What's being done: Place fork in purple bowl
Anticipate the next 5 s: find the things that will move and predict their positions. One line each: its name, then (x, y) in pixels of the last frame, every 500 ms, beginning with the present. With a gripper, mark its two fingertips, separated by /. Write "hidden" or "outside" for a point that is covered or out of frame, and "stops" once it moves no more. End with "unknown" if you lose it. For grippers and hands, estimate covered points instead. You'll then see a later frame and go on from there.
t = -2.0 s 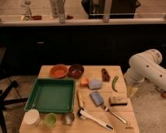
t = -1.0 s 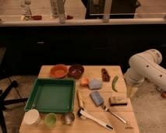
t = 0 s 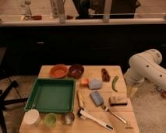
robot's right gripper: (128, 97)/(123, 78) (128, 97)/(123, 78) (128, 98)/(123, 79) (123, 108)/(119, 87) (118, 114)/(113, 93) (118, 114)/(113, 93) (116, 117)/(110, 97) (116, 121)/(108, 101) (118, 124)/(110, 104) (117, 126)/(109, 106) (116, 126)/(108, 106)

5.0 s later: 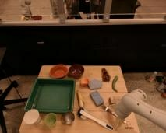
metal fork: (113, 114) (113, 114) (113, 114) (113, 114) (114, 114) (116, 116) (116, 117) (118, 116) (119, 113) (119, 111) (116, 108)
robot's right gripper: (116, 126)/(108, 106) (116, 126)/(109, 106) (117, 128)/(110, 108) (117, 127)/(110, 107) (114, 120)/(111, 112) (114, 116)/(113, 115) (115, 118)/(115, 116) (117, 118)/(116, 117) (119, 113)/(118, 112) (118, 111)/(118, 110) (118, 111)/(117, 110)

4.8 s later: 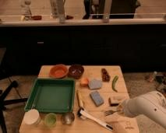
metal fork: (119, 111) (113, 105) (107, 98) (103, 92) (100, 88) (100, 87) (97, 83) (92, 78) (86, 73) (80, 71) (78, 70)
robot's right gripper: (118, 111)/(117, 110) (116, 108)/(116, 107) (110, 98)/(110, 97) (105, 91)/(104, 90) (102, 87)/(101, 86) (102, 88)/(101, 87) (97, 83)/(97, 82) (92, 79)/(92, 78) (86, 74)/(85, 73) (80, 71)/(79, 70) (75, 70)/(75, 69)

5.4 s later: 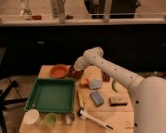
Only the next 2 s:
robot's right gripper: (75, 69)/(74, 68) (77, 69)/(76, 68) (77, 69)/(77, 69) (77, 70)/(76, 68) (79, 74)/(74, 64)

